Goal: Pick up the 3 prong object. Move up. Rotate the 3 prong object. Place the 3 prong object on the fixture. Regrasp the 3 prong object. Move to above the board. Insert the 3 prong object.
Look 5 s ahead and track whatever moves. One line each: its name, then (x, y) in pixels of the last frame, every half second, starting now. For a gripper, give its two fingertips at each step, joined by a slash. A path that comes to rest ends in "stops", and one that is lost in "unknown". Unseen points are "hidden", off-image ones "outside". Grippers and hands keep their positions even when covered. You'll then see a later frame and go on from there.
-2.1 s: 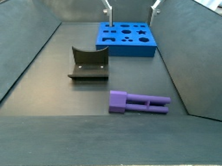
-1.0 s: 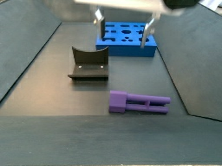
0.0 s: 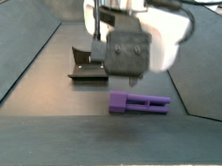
purple three-prong object: (137, 103) (137, 103) (137, 103) (137, 103) (137, 102) (137, 100) (138, 98) (139, 98) (138, 96) (141, 86) (157, 59)
gripper: (107, 65)/(131, 82) (107, 73)/(124, 94) (112, 74)/(120, 97) (109, 87)/(110, 111) (118, 89)/(116, 112) (117, 88)/(114, 110) (116, 92)/(115, 106) (117, 94)/(116, 104) (116, 92)/(115, 102) (116, 82)/(116, 92) (129, 59)/(129, 67)

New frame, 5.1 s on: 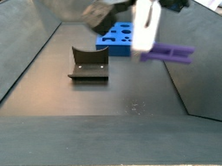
purple three-prong object: (161, 52) (168, 53) (167, 56) (161, 60) (154, 62) (148, 66) (145, 76) (141, 88) (140, 90) stops
gripper: (133, 54)/(133, 61) (142, 51)/(140, 57) (144, 51)/(138, 57) (146, 52)/(136, 56) (147, 53)/(135, 54) (147, 54)/(135, 54) (145, 67)/(133, 67) (142, 78)/(131, 78) (149, 74)/(124, 73) (153, 60)/(126, 60) (154, 52)/(128, 55)

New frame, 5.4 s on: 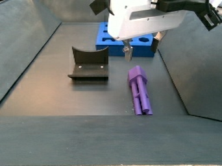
gripper: (151, 52)/(129, 59) (147, 50)/(133, 61) (143, 48)/(138, 63) (138, 48)/(144, 64) (134, 48)/(149, 64) (130, 49)/(153, 62) (128, 51)/(155, 60) (127, 53)/(155, 57) (127, 56)/(155, 57) (126, 68)/(152, 69) (125, 78)/(149, 79)

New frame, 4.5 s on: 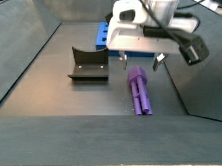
purple three-prong object: (140, 90) (140, 90) (141, 85) (145, 70) (146, 53) (140, 30) (133, 8) (121, 2) (112, 2) (97, 17) (91, 24)
gripper: (126, 68)/(152, 69) (125, 78)/(149, 79) (132, 74)/(143, 74) (133, 62)/(145, 63) (135, 46)/(149, 48) (138, 27)/(153, 29) (122, 7)/(135, 9) outside/(125, 1) outside (92, 12)/(105, 13) (84, 11)/(96, 11)

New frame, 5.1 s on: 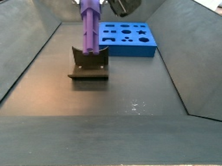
purple three-prong object: (91, 25) (92, 26) (92, 43) (91, 48) (91, 50) (90, 51) (90, 53) stops
gripper: (84, 11)/(97, 11) (85, 9)/(97, 9) (86, 25)/(98, 25) (86, 33)/(97, 33) (86, 33)/(97, 33) (77, 24)/(103, 24) (73, 0)/(102, 0) outside outside stops

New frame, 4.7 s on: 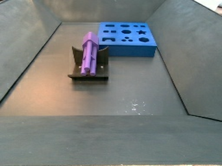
gripper: outside outside outside outside outside outside outside outside outside outside (77, 14)/(105, 12)

